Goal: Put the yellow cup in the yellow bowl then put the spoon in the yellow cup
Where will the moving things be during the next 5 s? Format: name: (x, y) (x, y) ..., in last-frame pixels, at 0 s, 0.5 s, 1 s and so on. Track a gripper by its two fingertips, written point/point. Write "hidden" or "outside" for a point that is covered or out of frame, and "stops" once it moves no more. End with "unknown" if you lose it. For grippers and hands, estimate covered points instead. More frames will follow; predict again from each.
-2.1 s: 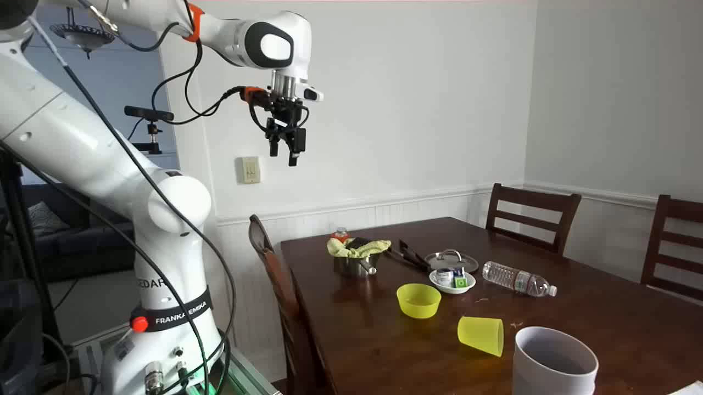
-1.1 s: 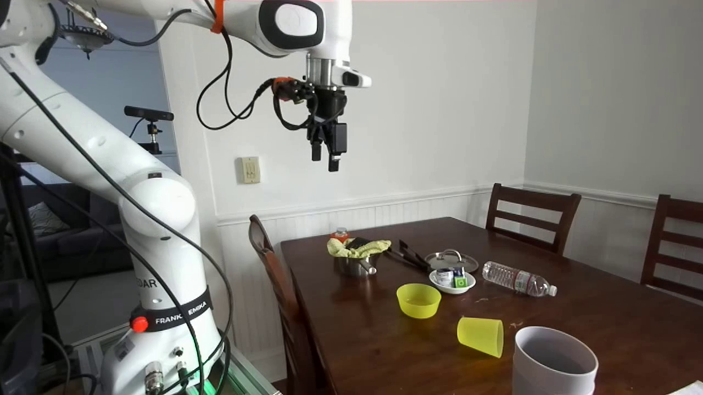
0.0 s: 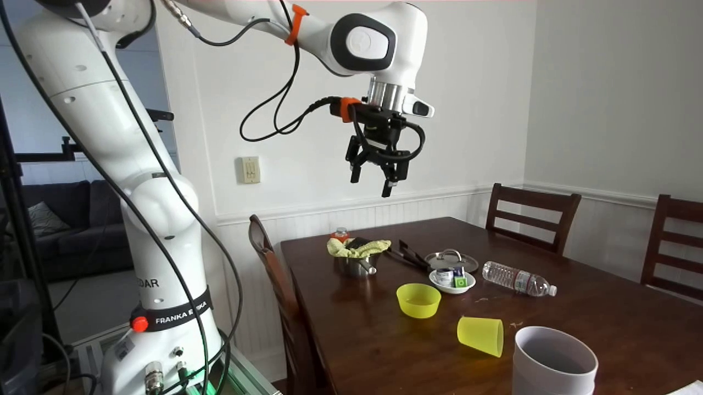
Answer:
gripper: (386, 197)/(357, 184) (394, 220)/(365, 203) (418, 247)/(387, 229) (448, 264)/(413, 245) (453, 266)/(418, 247) (471, 291)/(435, 268) (487, 302)/(452, 278) (503, 316)/(467, 289) (502, 323)/(468, 295) (502, 327)/(469, 297) (487, 329)/(466, 309)

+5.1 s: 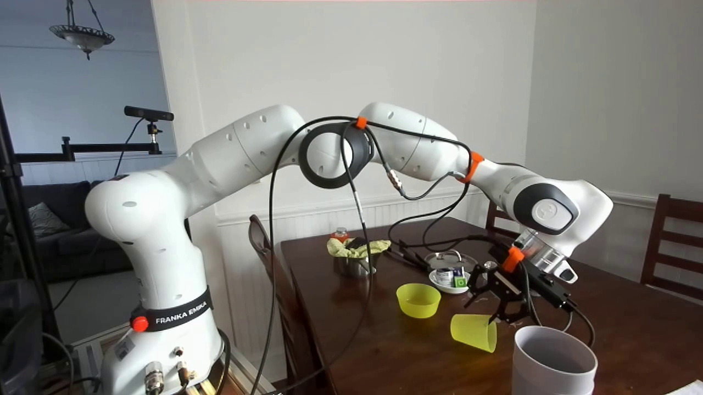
yellow cup: (475, 332) (483, 329) (488, 327) (488, 327) (486, 329) (485, 332) (477, 324) (476, 304) (467, 281) (454, 277) (446, 273)
gripper: (485, 327)/(467, 309) (472, 299)/(470, 297) (469, 288)/(464, 285) (510, 307)/(485, 292) (521, 321)/(483, 299) (492, 332)/(471, 315) (470, 316)/(467, 313) (472, 292)/(470, 291) (455, 272)/(453, 271) (448, 270)/(446, 269) (438, 263)/(437, 262)

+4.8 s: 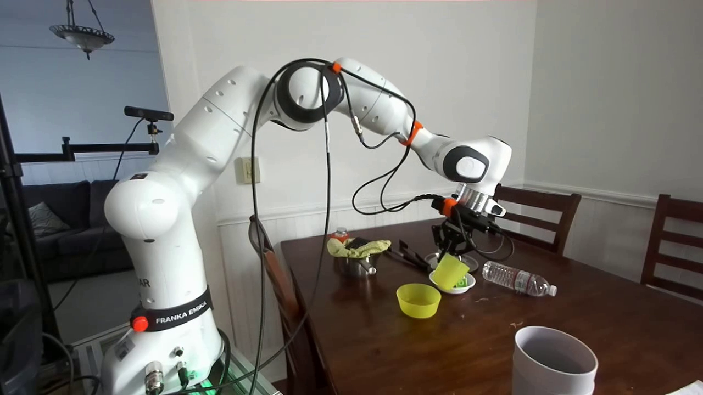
yellow cup: (449, 272) (440, 275) (429, 277) (422, 283) (422, 291) stops
gripper: (443, 265)/(441, 264) (432, 267)/(430, 266) (424, 270)/(423, 269) (414, 274)/(412, 273) (416, 281)/(414, 280) (420, 274)/(405, 269) (440, 261)/(413, 252) (457, 251)/(428, 241) (466, 254)/(437, 243) (510, 277)/(475, 265) (516, 285)/(480, 273)

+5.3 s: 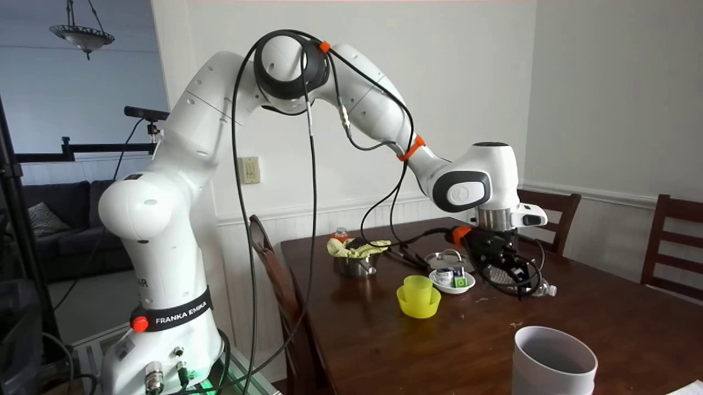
gripper: (522, 298)/(488, 283) (544, 327)/(513, 309) (553, 349)/(517, 328) (565, 357)/(520, 337) (565, 360)/(518, 343) (570, 367)/(522, 351) (564, 367)/(517, 352) (548, 358)/(504, 342) (552, 353)/(508, 339) (558, 350)/(514, 338) (551, 345)/(523, 338)

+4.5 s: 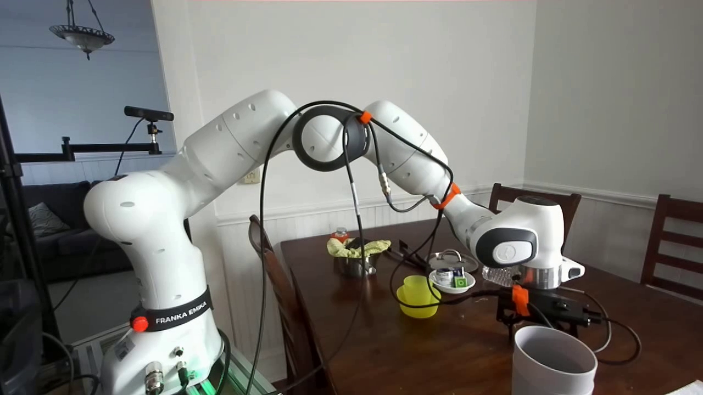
metal spoon: hidden hidden hidden hidden (514, 313) (477, 289) (468, 283) (450, 274) (432, 266) (422, 266) (418, 271)
gripper: (558, 350)/(513, 338) (552, 346)/(522, 338) (545, 343)/(530, 339) (544, 333)/(529, 330) (524, 299)/(510, 296) (487, 275)/(475, 271) (480, 269)/(468, 267) (460, 255)/(449, 253) (443, 246)/(434, 244) (439, 241)/(430, 239) (437, 251)/(428, 248)

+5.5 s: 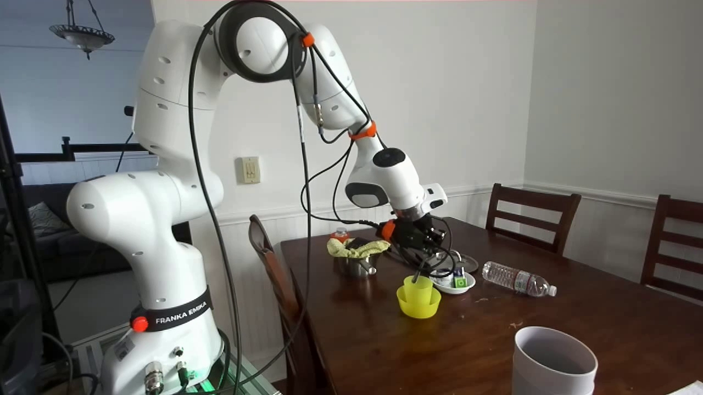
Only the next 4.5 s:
metal spoon: (417, 273) (415, 274) (416, 278) (418, 281) stops
gripper: (436, 251)/(426, 249) (432, 253)/(423, 250) (433, 252)/(423, 251) (431, 261)/(422, 259) (433, 266)/(422, 263) (439, 272)/(414, 266) (439, 260)/(412, 253) (428, 261)/(403, 250) (426, 256)/(402, 243) (430, 243)/(406, 233)

